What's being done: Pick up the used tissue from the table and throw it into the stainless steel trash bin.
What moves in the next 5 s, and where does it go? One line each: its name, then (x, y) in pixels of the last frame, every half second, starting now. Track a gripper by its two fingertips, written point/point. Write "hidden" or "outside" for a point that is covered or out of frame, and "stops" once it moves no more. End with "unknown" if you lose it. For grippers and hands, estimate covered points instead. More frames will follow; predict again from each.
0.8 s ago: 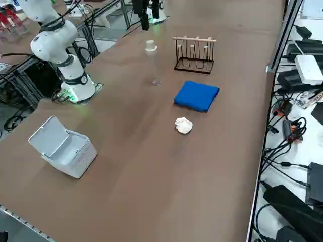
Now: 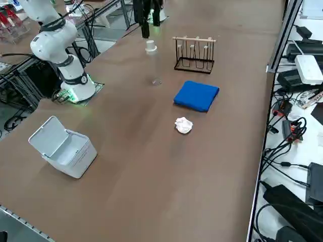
crumpled white tissue: (184, 125) (184, 125) (184, 125) (184, 125) (184, 125) (184, 125) (185, 125) (176, 122) (158, 114) (128, 123) (105, 131)
gripper: (146, 39)/(157, 28) (160, 65)/(169, 53) (168, 97)/(175, 84) (173, 116)/(178, 103) (178, 129)/(183, 116) (180, 131)/(185, 118) (182, 133)/(186, 122) (181, 128)/(183, 123) (161, 115)/(162, 113) (125, 123)/(126, 121) (94, 137)/(95, 135)

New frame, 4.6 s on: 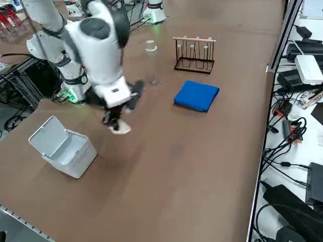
crumpled white tissue: (120, 127) (100, 132) (81, 138) (67, 143) (70, 145) (73, 147) stops
gripper: (117, 128)/(118, 126) (86, 138)/(87, 136) (64, 139)/(65, 137) (62, 145)/(66, 139) (58, 150)/(68, 131) (70, 133)/(80, 112) (125, 92)/(130, 75) (158, 55)/(163, 42) (162, 35)/(168, 24) (165, 26)/(171, 15) (160, 19)/(167, 8)

